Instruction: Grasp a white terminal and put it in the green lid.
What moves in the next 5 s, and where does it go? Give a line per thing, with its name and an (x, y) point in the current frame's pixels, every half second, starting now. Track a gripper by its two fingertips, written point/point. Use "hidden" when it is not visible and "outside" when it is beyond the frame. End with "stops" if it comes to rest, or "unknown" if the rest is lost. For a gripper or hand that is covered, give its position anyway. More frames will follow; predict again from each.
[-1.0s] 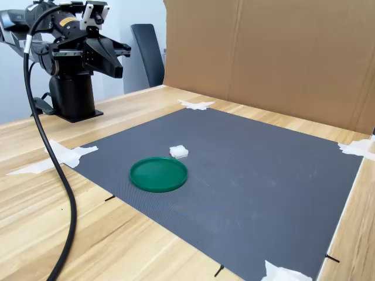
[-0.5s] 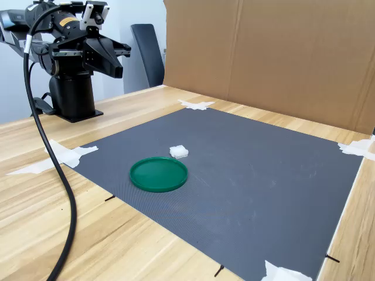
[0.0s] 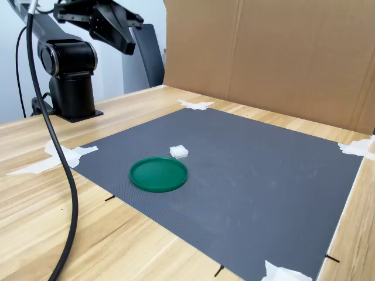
black robot gripper: (129, 49)/(132, 49) (132, 61)/(135, 60) (172, 66)/(171, 64) (173, 80)/(171, 78) (174, 94)/(172, 92) (178, 109)/(173, 105) (188, 126)/(172, 115) (178, 140)/(163, 128) (185, 136)/(167, 124) (187, 154)/(168, 140) (188, 158)/(170, 143)

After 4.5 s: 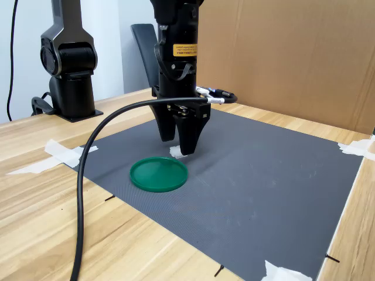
white terminal block: (179, 152) (179, 152) (179, 152) (178, 151) (191, 123) hidden hidden hidden (154, 170) stops
black robot gripper: (187, 154)/(168, 140) (188, 158)/(170, 143) (189, 162)/(172, 146) (183, 159)/(174, 150) (195, 130)/(187, 123) (181, 118)/(178, 111) (170, 135)/(169, 127) (163, 157)/(162, 149) (159, 172)/(159, 162) (179, 142)/(175, 132) (210, 69)/(204, 63)

